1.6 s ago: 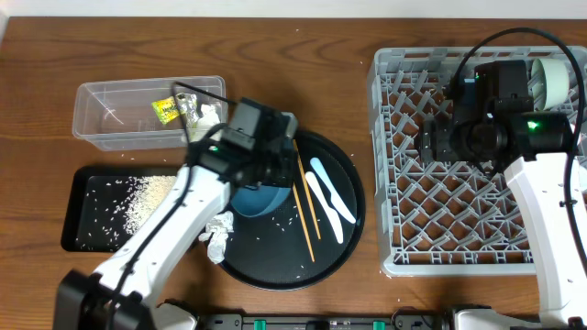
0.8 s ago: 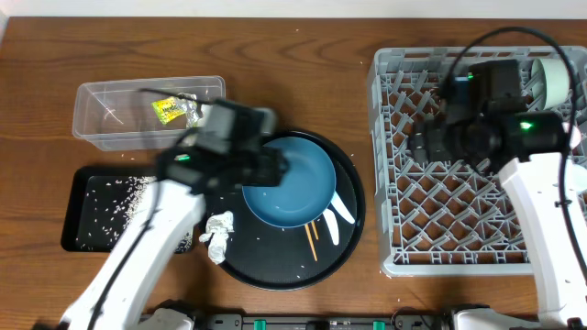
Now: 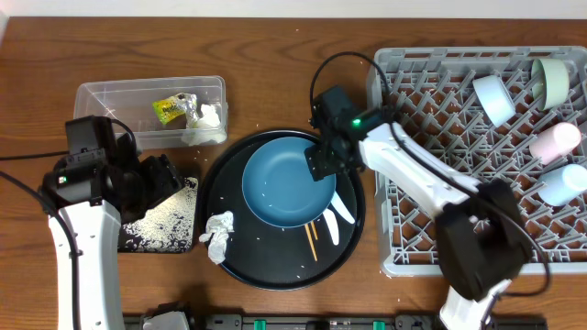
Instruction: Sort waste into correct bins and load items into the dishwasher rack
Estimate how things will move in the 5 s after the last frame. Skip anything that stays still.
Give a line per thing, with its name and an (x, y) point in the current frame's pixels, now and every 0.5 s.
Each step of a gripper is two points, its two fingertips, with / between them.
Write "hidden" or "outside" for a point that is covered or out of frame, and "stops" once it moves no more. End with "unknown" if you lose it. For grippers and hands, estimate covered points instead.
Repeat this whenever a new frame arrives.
blue bowl: (289, 182) (295, 163) (337, 121) (436, 67) (494, 61) (483, 68) hidden hidden hidden hidden (410, 118)
robot's right gripper: (313, 169)/(341, 161) (324, 167)/(324, 167) (377, 96)/(377, 96) (528, 67)/(528, 67) (529, 76)/(529, 76) (518, 79)/(518, 79) (498, 81)/(498, 81) (459, 94)/(473, 91) (400, 119)/(443, 109) (385, 114)/(437, 107) (335, 133)/(378, 113)

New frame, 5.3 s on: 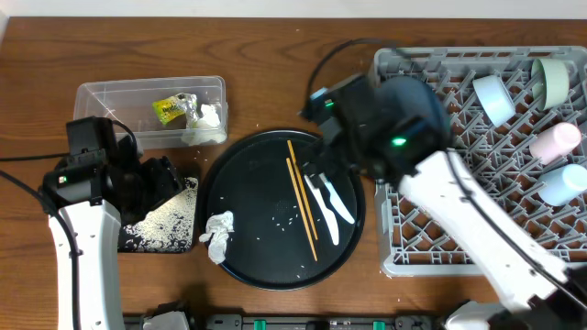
crumpled white napkin: (217, 236) (217, 236) (217, 236) (218, 239) (209, 208) hidden hidden hidden (152, 119) stops
robot's left gripper: (156, 200)/(184, 180) (183, 204)/(214, 190) (207, 224)/(239, 217) (219, 227)/(228, 225) (220, 204)/(221, 204) (177, 124)/(178, 124) (172, 97)/(173, 96) (144, 116)/(168, 106) (139, 196)/(170, 179) (113, 218)/(142, 193) (109, 221)/(136, 195)
robot's right gripper: (295, 169)/(332, 143) (282, 184)/(319, 160) (286, 185)/(324, 162) (290, 185)/(328, 162) (297, 185)/(336, 163) (301, 182)/(341, 161) (300, 182)/(340, 162) (299, 183)/(339, 162) (277, 178)/(317, 161) (270, 207)/(298, 198) (279, 208)/(306, 202)

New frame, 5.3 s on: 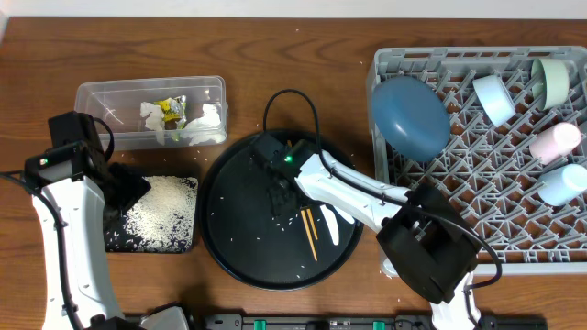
wooden chopstick: (301, 210) (301, 210) (301, 210) (298, 210) (294, 211) (291, 211) (334, 177) (433, 152) (481, 161) (483, 167) (473, 174)
robot's right gripper: (280, 207)/(307, 201) (277, 211)/(304, 204) (276, 211)/(304, 204) (280, 214)/(298, 209) (288, 210)/(291, 209) (290, 207)/(290, 207) (333, 164)/(333, 164) (445, 139)/(445, 139) (489, 151)/(489, 151) (475, 158)/(492, 158) (459, 133)/(488, 132)

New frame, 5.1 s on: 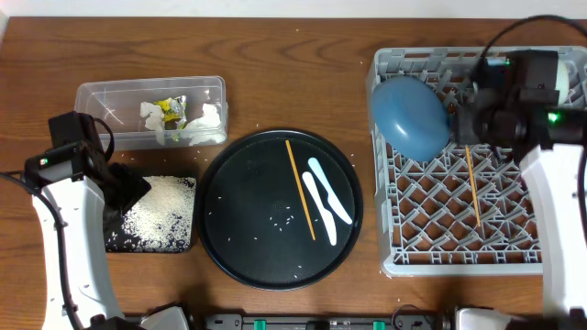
wooden chopstick: (301, 190) (301, 190) (301, 190) (299, 191) (299, 191) (331, 169) (408, 139) (473, 148) (487, 166) (476, 169) (462, 177)
robot's right gripper: (443, 120)/(471, 118) (332, 159)/(354, 149) (282, 194)/(302, 185) (295, 194)/(302, 191) (298, 196)/(298, 196) (316, 155)/(316, 155) (422, 126)/(422, 126) (478, 147)/(478, 147) (487, 167)/(487, 167) (475, 164)/(485, 164) (466, 166)/(493, 166)

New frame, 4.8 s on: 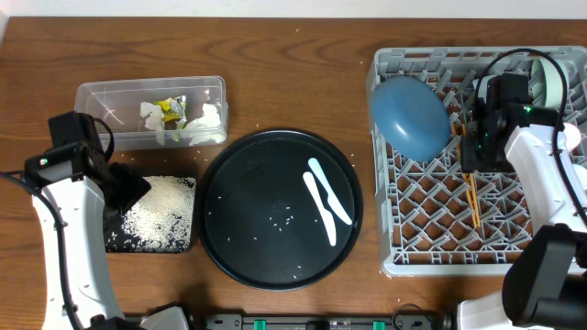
white plastic knife: (320, 208) (320, 208) (320, 208) (320, 208) (320, 208) (322, 211) (325, 210) (322, 195) (359, 137) (449, 136) (467, 164)
robot's right gripper: (467, 164)/(494, 164) (446, 150)/(473, 149) (343, 160)/(366, 148) (303, 198)/(323, 186) (308, 207)/(322, 199) (318, 205)/(325, 202) (322, 204)/(324, 203) (315, 184)/(315, 183) (358, 136)/(358, 136) (462, 124)/(462, 124) (471, 161)/(471, 161)

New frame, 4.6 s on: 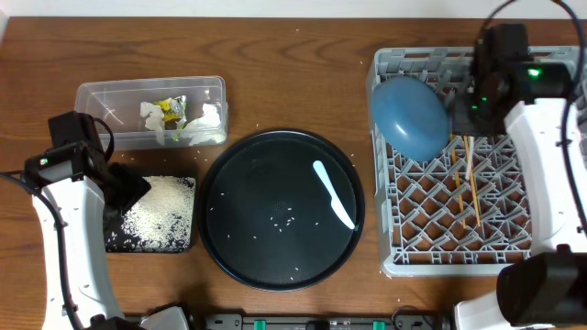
white plastic knife: (470, 139) (466, 170) (454, 187) (447, 190) stops
light blue plastic knife: (334, 195) (334, 195) (334, 195) (334, 195) (334, 195) (334, 195) (333, 196) (332, 197) (333, 196) (380, 185) (437, 172)
robot's right gripper: (475, 128)/(475, 128) (469, 165)/(469, 165) (454, 169)/(462, 170) (445, 168)/(459, 168) (357, 150)/(377, 142) (316, 179)/(335, 170) (318, 191)/(332, 184) (326, 189)/(331, 187) (329, 188)/(330, 188) (361, 147)/(361, 147) (459, 142)/(460, 142)

